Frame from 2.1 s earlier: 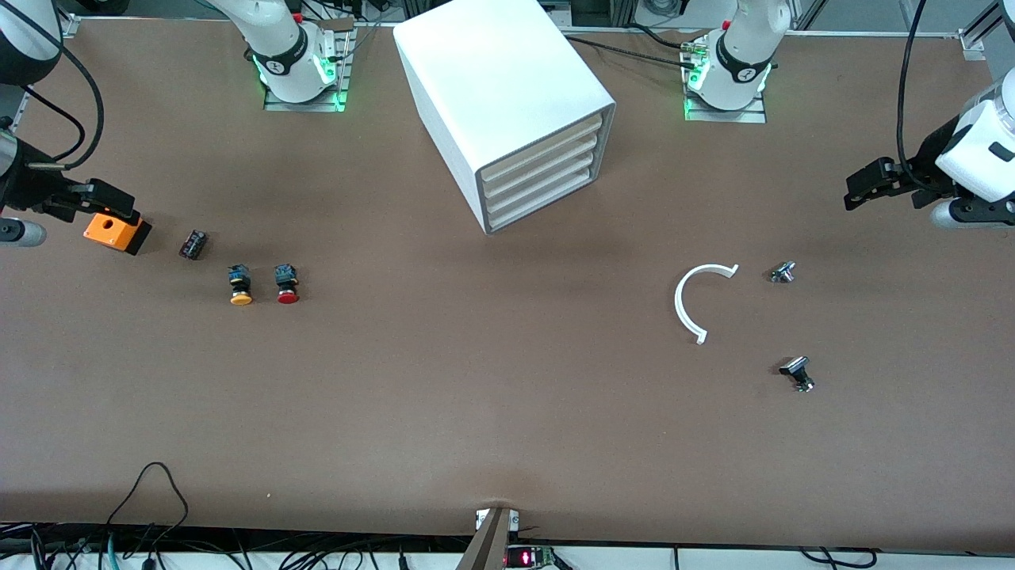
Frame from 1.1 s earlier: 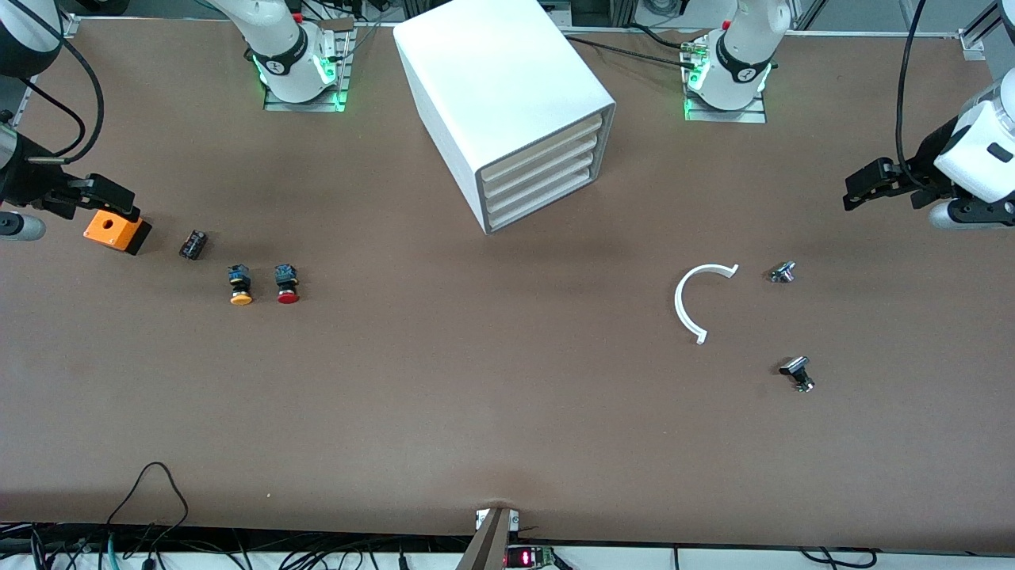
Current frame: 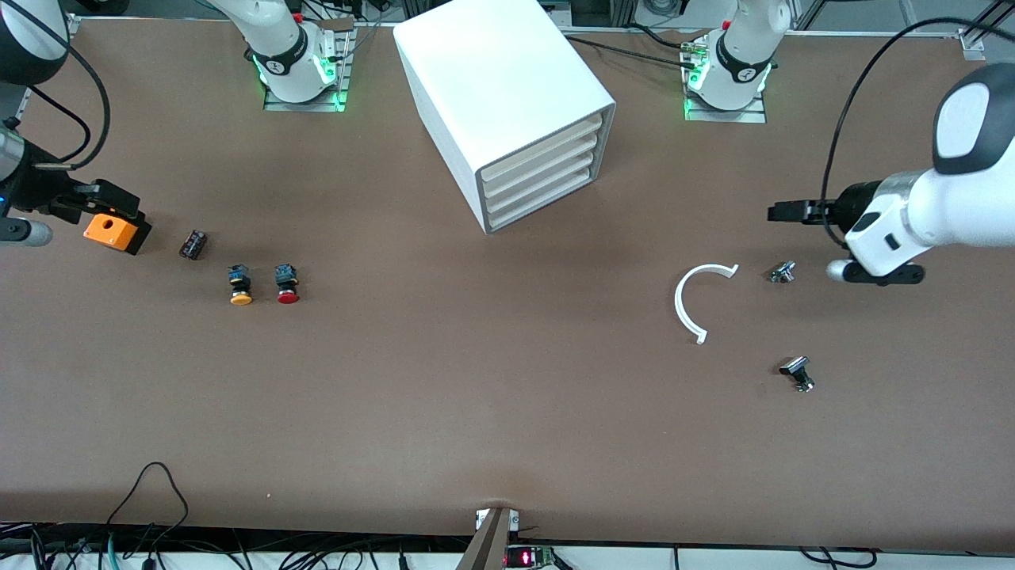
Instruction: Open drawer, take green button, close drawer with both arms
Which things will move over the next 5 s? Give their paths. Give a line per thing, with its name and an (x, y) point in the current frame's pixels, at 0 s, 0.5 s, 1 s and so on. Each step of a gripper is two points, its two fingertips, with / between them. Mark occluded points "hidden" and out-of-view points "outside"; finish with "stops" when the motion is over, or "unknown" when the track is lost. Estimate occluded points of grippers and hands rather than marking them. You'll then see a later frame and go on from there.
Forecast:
white drawer: (511, 138) (511, 138) (511, 138) (511, 138) (511, 138) (530, 167) (552, 202) (560, 215) stops
robot's left gripper: (771, 214)/(818, 216) (659, 215)/(687, 214) (587, 194)/(604, 202) (570, 174)/(583, 183) (552, 165)/(561, 170) (562, 183)/(565, 185) (602, 245)/(605, 246) (615, 275)/(632, 283) (707, 298)/(745, 323) (826, 227)/(877, 255) (851, 190)/(915, 201)
robot's right gripper: (82, 219)/(139, 221) (106, 235)/(162, 236) (214, 222)/(266, 209) (232, 232)/(277, 198) (238, 247)/(278, 204) (277, 263)/(313, 219) (316, 283)/(343, 236) (423, 274)/(442, 225) (490, 264)/(502, 217) (545, 246)/(551, 202) (551, 255)/(556, 213)

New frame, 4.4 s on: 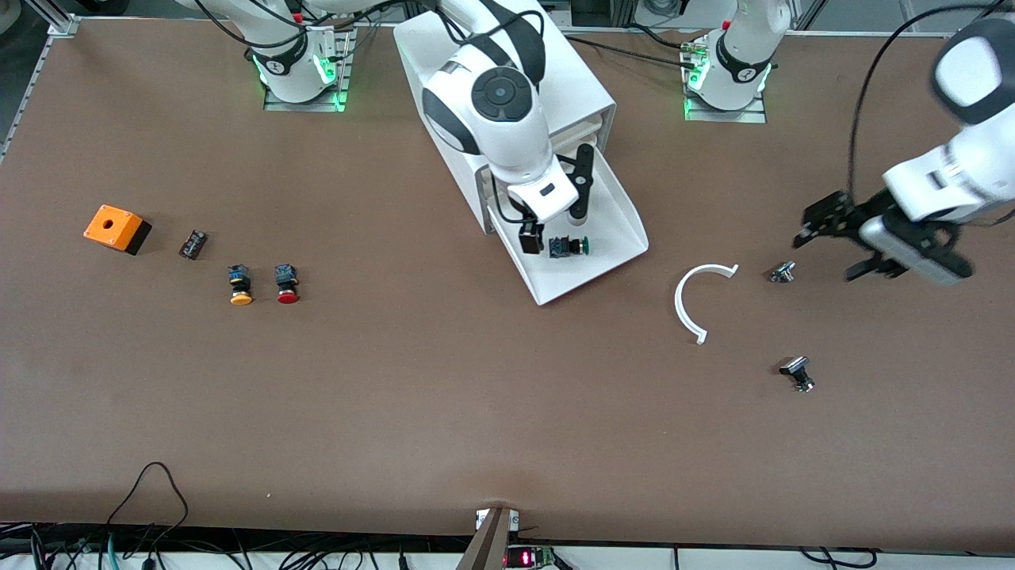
green push button: (568, 247) (568, 247) (568, 247) (568, 247) (568, 247) (568, 247) (569, 246) (570, 246) (524, 274) (454, 299) (384, 324)
robot's left gripper: (796, 246)/(844, 276) (857, 194)/(919, 209) stops
robot's right gripper: (537, 247)/(544, 203) (548, 252)/(553, 210) (556, 261)/(561, 220) (562, 262)/(565, 222) (560, 263)/(561, 228) (559, 261)/(559, 235) (562, 258)/(562, 241) (565, 254)/(565, 237) (512, 285)/(518, 268) (420, 328)/(433, 313) (341, 339)/(359, 329)

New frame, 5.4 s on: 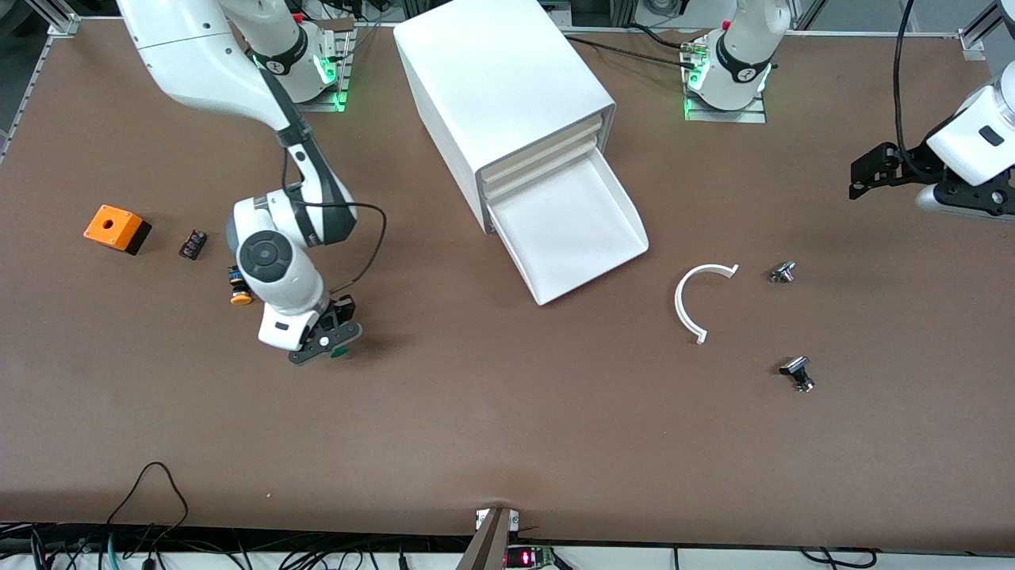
white drawer: (561, 218) (561, 218) (561, 218) (561, 218) (561, 218) (561, 218) (561, 218) (561, 218) (561, 218) (561, 217) (546, 189)
green push button: (335, 342) (298, 346) stops
robot's left gripper: (853, 194)/(918, 203) (853, 194)/(918, 203) (853, 194)/(918, 203) (854, 194)/(918, 203) (859, 199)/(923, 208) (854, 206)/(919, 216) (830, 253)/(891, 265) (761, 281)/(810, 274) (636, 318)/(673, 298) (605, 308)/(638, 287) (567, 260)/(600, 240)
robot's right gripper: (320, 337)/(337, 329) (280, 348)/(295, 335) (282, 356)/(305, 333) (276, 368)/(311, 336) (263, 344)/(303, 311) (206, 311)/(253, 276) (146, 248)/(200, 232) (108, 246)/(165, 242) (97, 235)/(155, 239) (99, 231)/(156, 234) (89, 218)/(147, 221)

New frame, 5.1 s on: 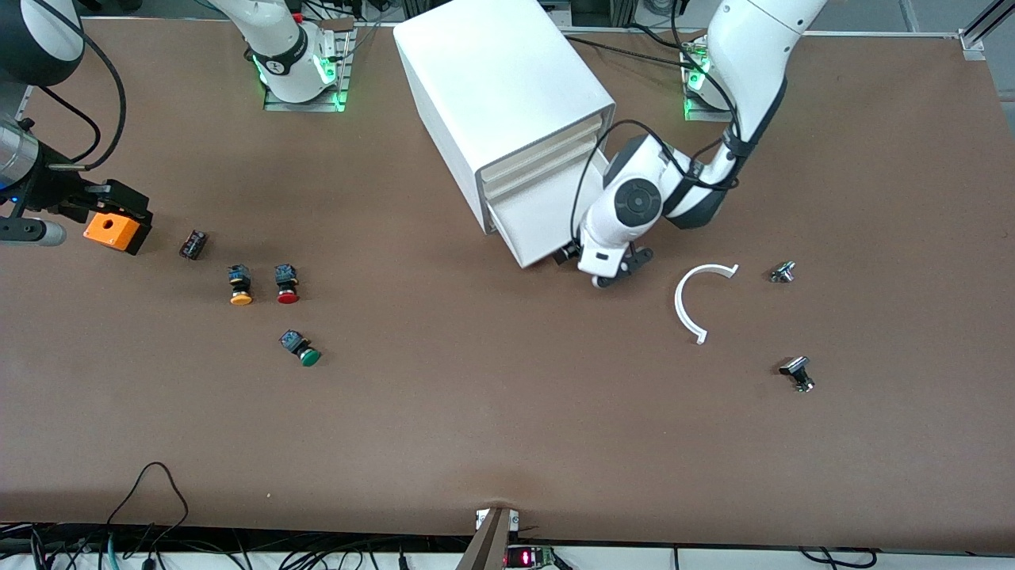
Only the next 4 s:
white drawer: (542, 184) (517, 150) (511, 138) stops
robot's left gripper: (562, 254)/(595, 234) (537, 219)/(570, 199) (530, 202)/(564, 183) (549, 224)/(583, 204) (650, 272)/(686, 254) (765, 223)/(818, 222) (824, 192)/(887, 190) (843, 201)/(908, 199) (846, 204)/(911, 202)

